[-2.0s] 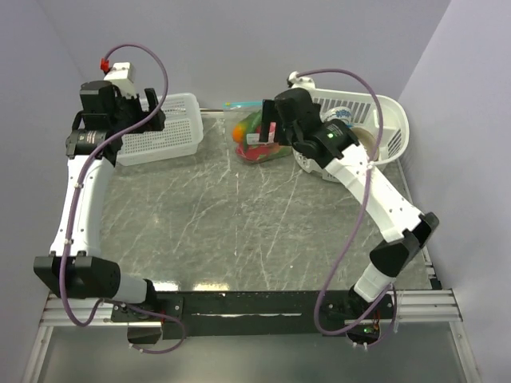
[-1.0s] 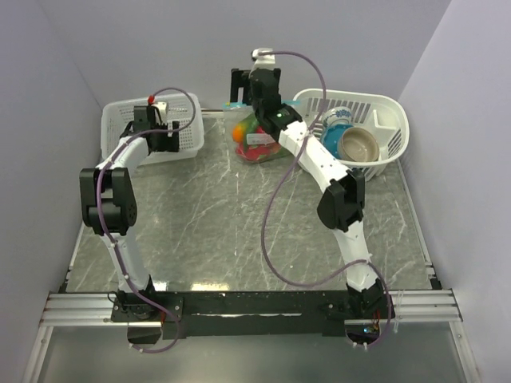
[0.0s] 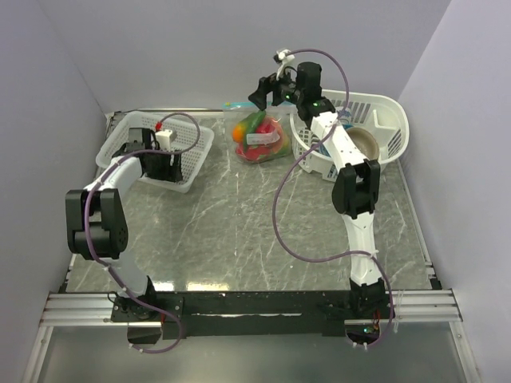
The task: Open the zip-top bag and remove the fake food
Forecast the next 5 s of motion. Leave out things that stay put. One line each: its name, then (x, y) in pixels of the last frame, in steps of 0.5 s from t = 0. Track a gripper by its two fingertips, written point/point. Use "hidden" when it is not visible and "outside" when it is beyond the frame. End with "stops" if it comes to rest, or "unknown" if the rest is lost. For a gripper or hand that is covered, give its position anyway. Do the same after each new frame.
shallow white perforated basket: (155, 151) (156, 153) (157, 154) (158, 154) (158, 154) (190, 175) (229, 220) (243, 239) (243, 239) (252, 231) (266, 218)
clear zip-top bag of fake food: (258, 133) (259, 138) (260, 144) (249, 151) (252, 139) (264, 135) (280, 122) (280, 128) (259, 161) (256, 176) (265, 180)
orange-green fake mango: (243, 132) (242, 136) (242, 141) (231, 147) (232, 137) (244, 129) (262, 111) (262, 116) (238, 154) (234, 172) (243, 176)
robot's left gripper: (166, 176)/(182, 178) (155, 155)/(178, 160) (105, 154)/(131, 152) (122, 143)/(146, 142) (144, 151)/(157, 151) (215, 187)/(226, 194) (248, 247)/(252, 265) (223, 147)/(242, 167) (163, 192)/(183, 204) (163, 210)/(181, 221) (202, 211)/(217, 224)
robot's right gripper: (248, 99)/(264, 88) (246, 115)/(258, 106) (253, 123)/(253, 123) (241, 129)/(241, 129) (248, 115)/(248, 115) (264, 109)/(264, 109) (287, 89)/(287, 89) (301, 81)/(301, 81) (262, 119)/(262, 119) (234, 168)/(234, 168) (245, 161)/(245, 161)

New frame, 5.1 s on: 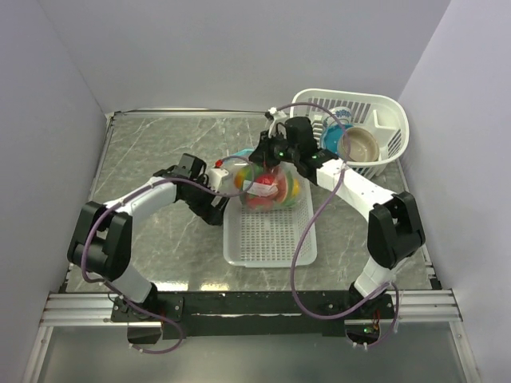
clear zip-top bag of fake food: (267, 181) (243, 167) (196, 162) (183, 199) (192, 190) (192, 193) (191, 195) (191, 197) (194, 200) stops
orange-green fake mango: (245, 177) (221, 164) (174, 160) (164, 197) (175, 188) (175, 191) (172, 193) (171, 192) (173, 192) (173, 195) (173, 196)
robot's left gripper: (207, 210)/(222, 223) (141, 154)/(164, 161) (110, 145)/(130, 146) (116, 175)/(129, 178) (156, 190)/(165, 207) (156, 173)/(165, 194) (168, 173)/(174, 193) (166, 176)/(166, 177) stops
robot's right gripper: (249, 158)/(249, 158) (249, 141)/(249, 141) (174, 144)/(174, 144) (174, 177)/(174, 177) (182, 172)/(182, 172) (182, 175)/(182, 175) (181, 177)/(181, 177) (183, 180)/(186, 177) (172, 166)/(176, 149) (168, 177)/(172, 166) (165, 176)/(169, 166)

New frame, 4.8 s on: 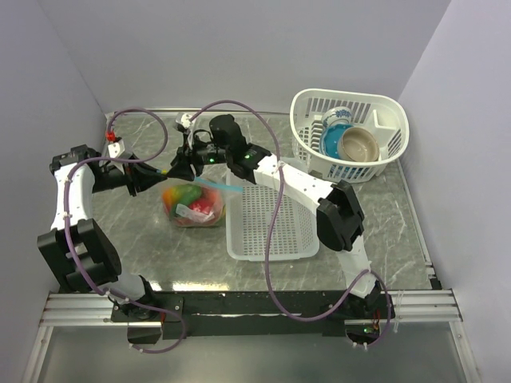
robot's right gripper: (166, 176)/(170, 166) (164, 179)/(168, 165) (160, 177)/(164, 163) (159, 177)/(162, 164) (158, 180)/(159, 175) (159, 181)/(160, 177) (170, 181)/(171, 177) (178, 174)/(178, 171) (169, 179)/(170, 169) (167, 180)/(168, 174) (167, 182)/(167, 177)

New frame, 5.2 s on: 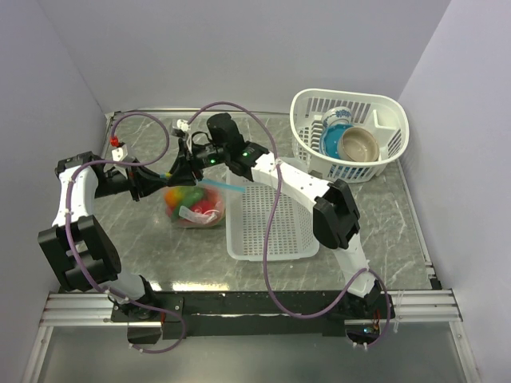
clear zip-top bag of fake food: (197, 201) (197, 201) (197, 201) (197, 201) (197, 201) (198, 202) (199, 204) (199, 204) (197, 200) (175, 195) (158, 189)
orange-green fake mango: (176, 196) (176, 196) (176, 196) (176, 196) (176, 196) (177, 197) (181, 199) (181, 198) (179, 191) (157, 187) (139, 184)
robot's left gripper: (169, 180)/(170, 181) (169, 180)/(170, 181) (169, 180)/(170, 181) (169, 180)/(170, 181) (169, 180)/(170, 181) (169, 180)/(170, 181) (169, 172)/(171, 181) (179, 176)/(180, 180) (178, 177)/(178, 177) (157, 173)/(157, 173) (125, 161)/(125, 161)
robot's right gripper: (166, 186)/(167, 179) (167, 189)/(167, 180) (166, 184)/(166, 175) (166, 181)/(166, 176) (166, 177)/(166, 176) (171, 177)/(172, 176) (182, 177)/(182, 177) (180, 177)/(180, 176) (181, 175)/(181, 174) (188, 174)/(188, 174) (203, 184)/(203, 183)

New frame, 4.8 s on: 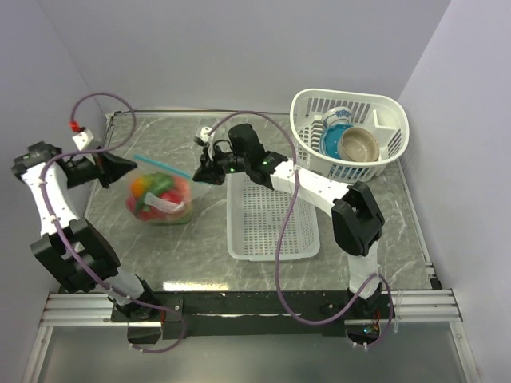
clear zip-top bag of fake food: (160, 191) (157, 188) (157, 195) (152, 195) (156, 196) (161, 205) (166, 229) (168, 237) (159, 216) (159, 221) (164, 234)
orange-green fake mango: (143, 185) (135, 185) (136, 196) (134, 193) (141, 197) (144, 209) (149, 235) (158, 248) (149, 228) (146, 237) (150, 253)
robot's left gripper: (136, 163)/(136, 163) (128, 168)/(128, 168) (136, 172)/(146, 183) (88, 146)/(102, 157) (139, 183)/(147, 193) (147, 186)/(155, 196) (123, 161)/(134, 169) (155, 211)/(161, 217) (158, 201)/(158, 201) (147, 188)/(147, 188) (160, 209)/(160, 209)
robot's right gripper: (195, 179)/(195, 178) (207, 180)/(208, 177) (188, 185)/(195, 176) (167, 157)/(176, 151) (158, 157)/(167, 151) (168, 188)/(174, 183) (179, 234)/(180, 232) (187, 235)/(187, 235) (180, 230)/(183, 226) (194, 228)/(200, 223) (185, 234)/(191, 228)

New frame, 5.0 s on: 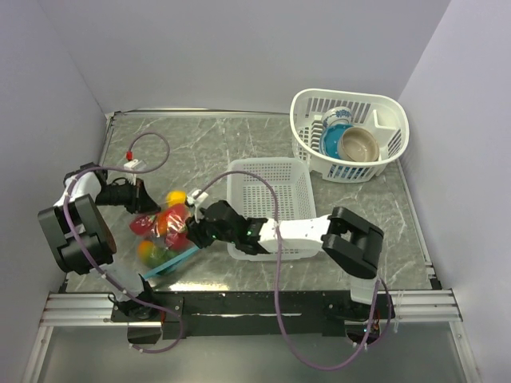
clear zip-top bag of fake food: (164, 235) (163, 217) (163, 218) (163, 220) (163, 220) (165, 220) (168, 219) stops
orange-green fake mango: (150, 253) (159, 232) (160, 232) (164, 236) (166, 236) (181, 232) (242, 181) hidden (284, 208) stops
robot's left gripper: (160, 209)/(160, 209) (151, 197)/(151, 197) (152, 198)/(152, 198) (155, 200)/(155, 200) (155, 202)/(155, 202) (155, 202)/(155, 202) (155, 200)/(155, 200) (156, 201)/(156, 201) (156, 201)/(156, 201) stops
robot's right gripper: (186, 237)/(192, 231) (180, 253)/(183, 246) (170, 248)/(180, 234) (165, 248)/(180, 229) (165, 243)/(180, 227) (182, 246)/(194, 232) (244, 187)/(262, 182) (261, 195)/(283, 192) (219, 213)/(226, 208) (194, 236)/(200, 230) (177, 249)/(191, 233)

